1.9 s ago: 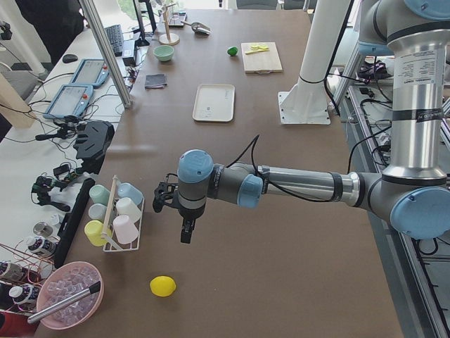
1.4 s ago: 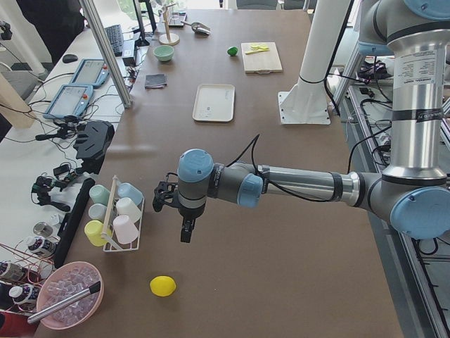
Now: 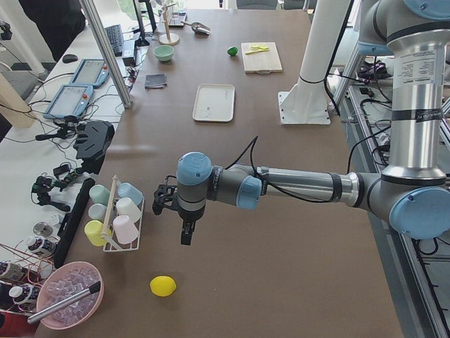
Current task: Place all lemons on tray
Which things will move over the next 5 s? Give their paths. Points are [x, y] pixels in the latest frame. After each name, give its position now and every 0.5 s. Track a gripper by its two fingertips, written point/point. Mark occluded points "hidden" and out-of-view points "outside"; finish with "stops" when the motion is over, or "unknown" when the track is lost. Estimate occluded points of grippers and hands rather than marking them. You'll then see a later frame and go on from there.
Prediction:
robot's left gripper: [187, 241]/[192, 217] [188, 242]/[193, 217] [188, 242]/[193, 217] [186, 239]/[192, 215] [178, 225]/[186, 202] [177, 216]/[185, 194] [177, 227]/[185, 205] [171, 230]/[180, 209] [162, 232]/[173, 210] [155, 233]/[167, 212] [144, 242]/[159, 220]
robot's right gripper: [219, 9]/[219, 3] [219, 9]/[219, 3] [219, 9]/[218, 3] [219, 9]/[218, 3] [212, 12]/[210, 6] [211, 22]/[207, 17] [214, 38]/[212, 33] [222, 50]/[220, 43] [229, 54]/[227, 48] [234, 55]/[231, 49] [233, 54]/[231, 51]

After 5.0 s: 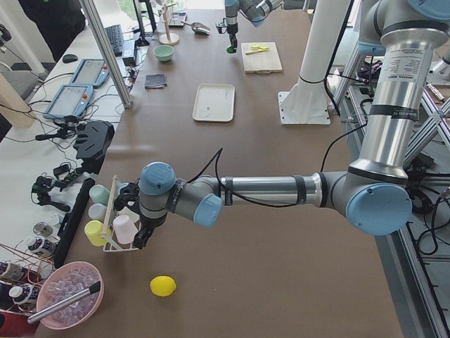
yellow lemon: [163, 286] [163, 286] [163, 286] [163, 286] [163, 286] [163, 286] [163, 286] [159, 280] [153, 271] [148, 245] [146, 217]
green lime: [231, 50] [224, 46] [218, 49] [212, 52] [211, 55] [210, 56] [210, 56] [210, 59] [212, 63] stops
robot's left gripper: [143, 244]/[158, 221] [146, 264]/[161, 241] [151, 280]/[167, 257] [153, 300]/[168, 276] [146, 300]/[161, 276] [151, 293]/[166, 270] [157, 296]/[170, 273] [158, 296]/[171, 274] [148, 278]/[158, 262] [133, 240]/[142, 225] [145, 224]/[153, 209]
robot's right gripper: [233, 54]/[231, 51] [227, 51]/[225, 48] [218, 53]/[217, 50] [213, 57]/[213, 55] [212, 59]/[211, 57] [211, 61]/[211, 58] [211, 61]/[211, 59] [213, 66]/[212, 63] stops

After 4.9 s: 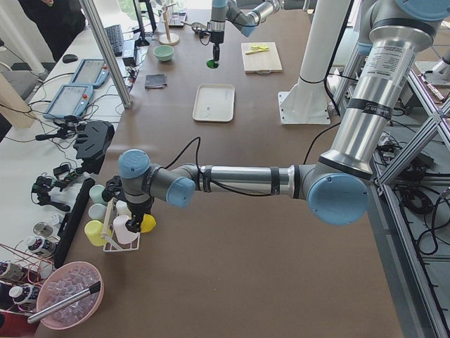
yellow lemon: [143, 223] [162, 188] [180, 152] [196, 122] [202, 109] [208, 105] [211, 106] [213, 107] hidden hidden hidden
green lime: [212, 64] [213, 68] [214, 72] [214, 75] hidden hidden hidden hidden [218, 92] stops
robot's left gripper: [141, 228]/[149, 213] [171, 201]/[176, 186] [186, 158]/[188, 145] [197, 126]/[198, 115] [203, 113]/[204, 102] [210, 111]/[211, 101] [215, 113]/[215, 104] [198, 111]/[200, 98] [180, 132]/[186, 118] [177, 179]/[184, 163] [177, 227]/[186, 205]
robot's right gripper: [214, 69]/[213, 66] [214, 69]/[213, 66] [215, 72]/[215, 69] [216, 84]/[215, 80] [218, 93]/[218, 89] [215, 91]/[215, 85] [207, 73]/[208, 68] [201, 49]/[202, 44] [204, 35]/[204, 29] [207, 26]/[207, 19] [216, 10]/[214, 3]

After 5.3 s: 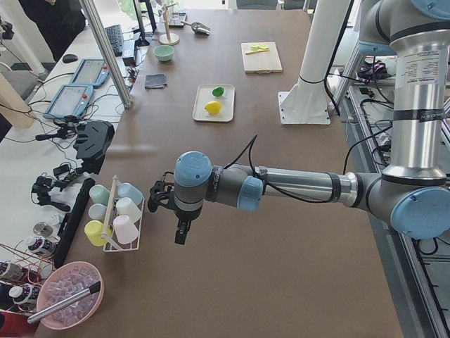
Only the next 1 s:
robot's left gripper: [181, 239]/[189, 214] [187, 246]/[193, 219] [187, 248]/[193, 222]

